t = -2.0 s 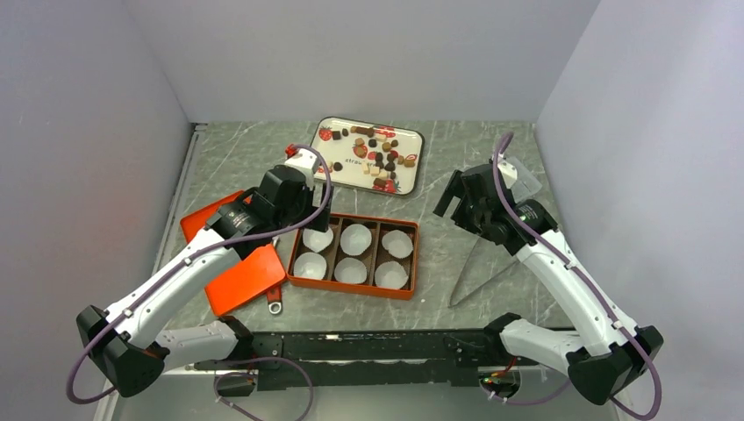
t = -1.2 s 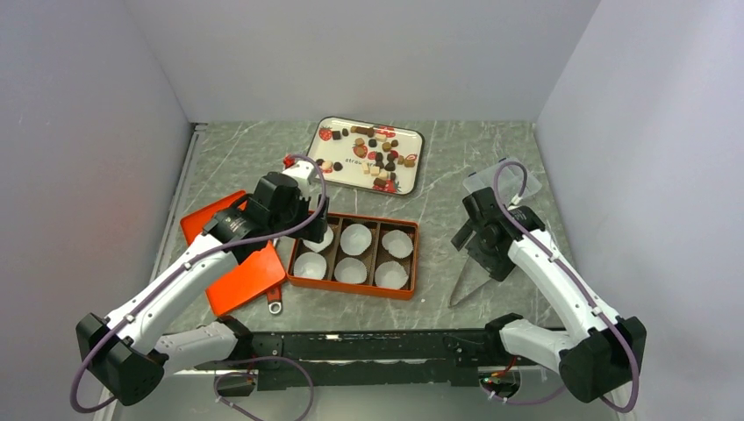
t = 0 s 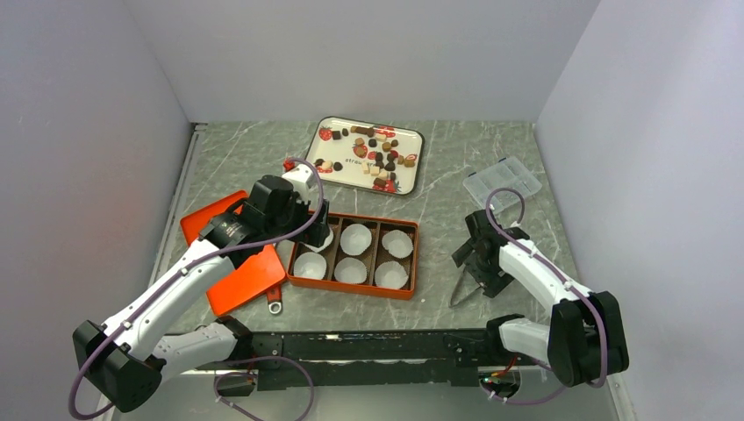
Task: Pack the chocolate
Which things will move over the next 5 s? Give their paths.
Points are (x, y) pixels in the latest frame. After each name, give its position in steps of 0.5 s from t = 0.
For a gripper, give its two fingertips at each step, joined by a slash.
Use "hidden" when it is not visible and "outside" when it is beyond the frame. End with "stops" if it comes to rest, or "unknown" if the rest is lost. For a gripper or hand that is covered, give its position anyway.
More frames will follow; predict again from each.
metal tongs: (477, 276) (476, 276) (475, 273) (489, 252) (453, 206) (415, 166) (404, 170) (401, 174) (400, 174) (398, 174) (369, 212)
dark chocolate piece: (384, 173) (384, 173) (384, 173) (384, 173) (384, 173) (384, 173) (384, 173) (384, 173) (384, 173) (383, 166) (347, 201)
robot's left gripper: (297, 220)/(329, 231) (297, 221)/(329, 231) (298, 221)/(330, 232) (297, 221)/(330, 232) (287, 217)/(321, 225) (264, 211)/(300, 213) (257, 210)/(293, 211) (257, 210)/(292, 211) (258, 210)/(294, 211) (253, 214)/(288, 213) (239, 219)/(273, 211)
robot's right gripper: (461, 266)/(485, 291) (461, 265)/(482, 289) (465, 272)/(479, 285) (476, 251)/(491, 267) (458, 198)/(477, 208) (413, 176)/(427, 178) (405, 181)/(416, 181) (403, 189)/(413, 188) (402, 186)/(410, 185) (400, 183)/(408, 182) (370, 219)/(377, 216)

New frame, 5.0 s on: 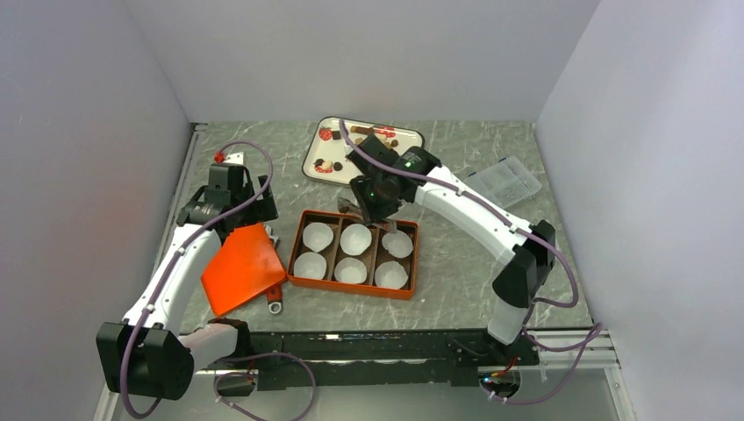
metal tongs: (366, 216) (354, 229) (349, 235) (347, 223) (367, 184) (372, 163) (377, 168) (380, 171) (379, 171) (363, 174) (353, 213)
dark chocolate piece: (343, 205) (328, 222) (323, 234) (317, 243) stops
white chocolate piece: hidden hidden hidden hidden hidden hidden hidden hidden hidden (345, 164) (327, 207)
robot's right gripper: (368, 222)/(375, 219) (355, 236)/(362, 233) (349, 243)/(357, 239) (342, 235)/(353, 229) (373, 192)/(384, 189) (369, 171)/(380, 168) (374, 173)/(384, 170) (375, 178)/(384, 176) (374, 179)/(381, 177) (365, 179)/(372, 177) (354, 220)/(361, 216)

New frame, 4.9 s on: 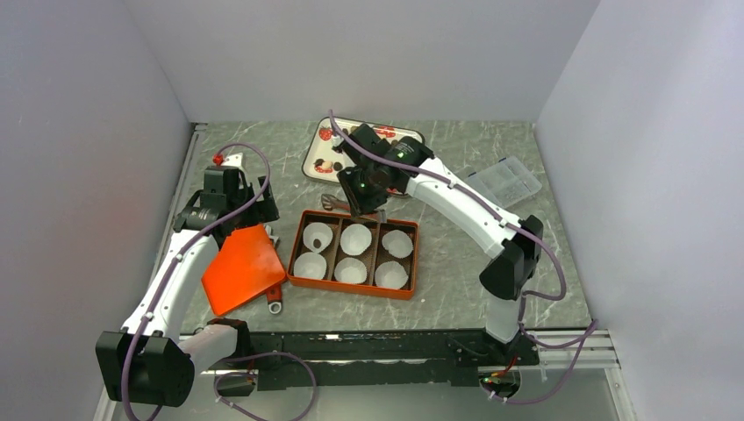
metal tongs: (353, 209) (345, 245) (343, 252) (341, 252) (339, 241) (373, 180) (382, 171) stops
white chocolate piece: (328, 202) (316, 244) (314, 254) (313, 259) (313, 267) stops
robot's right gripper: (354, 216)/(361, 212) (348, 252)/(354, 247) (345, 259)/(352, 254) (342, 261)/(350, 255) (340, 251)/(350, 244) (371, 186)/(383, 183) (381, 179)/(393, 176) (382, 175)/(395, 172) (381, 179)/(394, 176) stops

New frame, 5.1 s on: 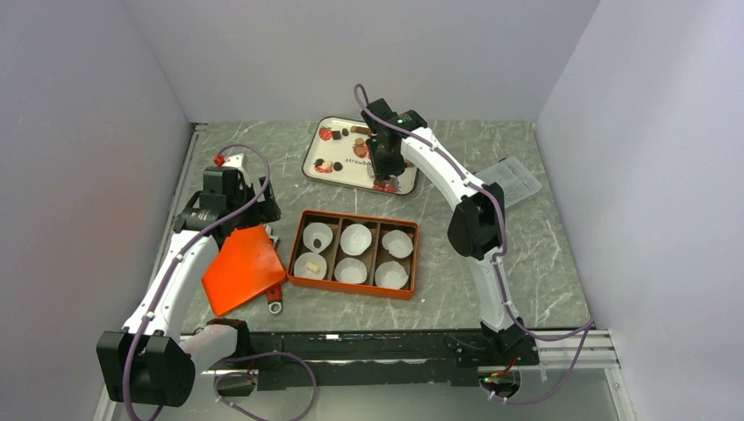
metal tongs: (384, 173) (378, 175) (369, 202) (372, 230) (372, 237) (376, 218) (390, 191) (393, 186) (390, 186) (383, 185) (379, 182)
white chocolate piece: hidden (363, 167) (350, 193) (352, 222) (355, 240) stops
robot's right gripper: (381, 181)/(389, 179) (379, 179)/(388, 177) (370, 221)/(378, 216) (374, 243)/(382, 239) (372, 243)/(383, 237) (370, 225)/(382, 219) (390, 199)/(402, 195) (390, 191)/(402, 188) (387, 193)/(398, 190) (381, 193)/(392, 190) (376, 190)/(387, 188)

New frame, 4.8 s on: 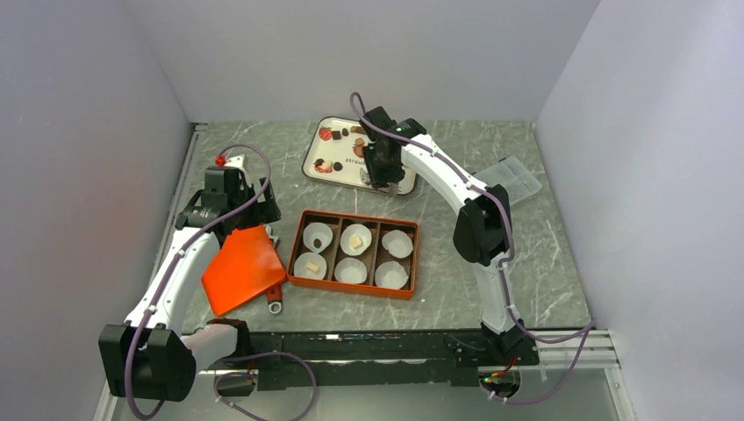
metal tongs: (379, 181) (378, 184) (379, 182) (381, 173) (376, 205) (376, 242) (379, 261) (377, 264) (377, 232) (389, 194) (394, 175)
brown rectangular chocolate: hidden hidden hidden (367, 164) (353, 194) (349, 235) (351, 258) (353, 274) stops
robot's right gripper: (376, 189)/(387, 186) (377, 192)/(386, 189) (378, 188)/(385, 185) (380, 179)/(388, 178) (377, 208)/(385, 206) (378, 246)/(385, 243) (381, 268)/(387, 264) (379, 272)/(390, 264) (375, 244)/(388, 237) (395, 190)/(409, 187) (393, 181)/(407, 179)

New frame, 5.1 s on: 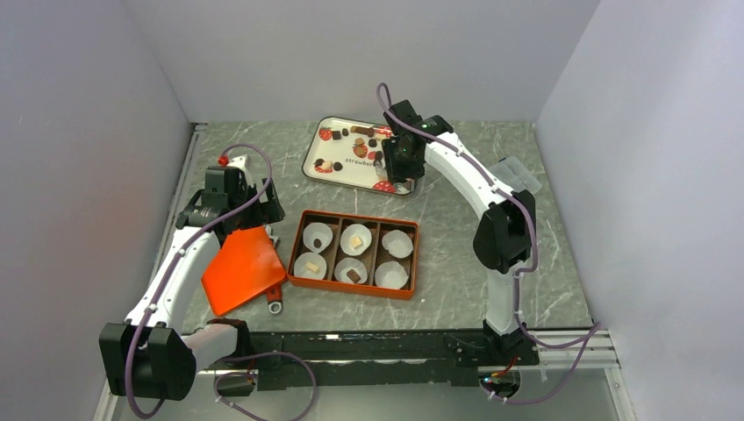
metal tongs: (393, 176) (392, 176) (389, 174) (389, 172) (389, 172) (393, 171) (395, 171) (394, 176) (402, 182) (406, 204) (415, 238)
robot's right gripper: (392, 183)/(406, 181) (391, 185)/(404, 184) (388, 186)/(399, 184) (388, 180)/(397, 179) (388, 181)/(399, 179) (391, 176)/(403, 174) (394, 180)/(406, 177) (395, 186)/(402, 184) (401, 181)/(409, 179) (403, 215)/(411, 213) (415, 247)/(423, 244)

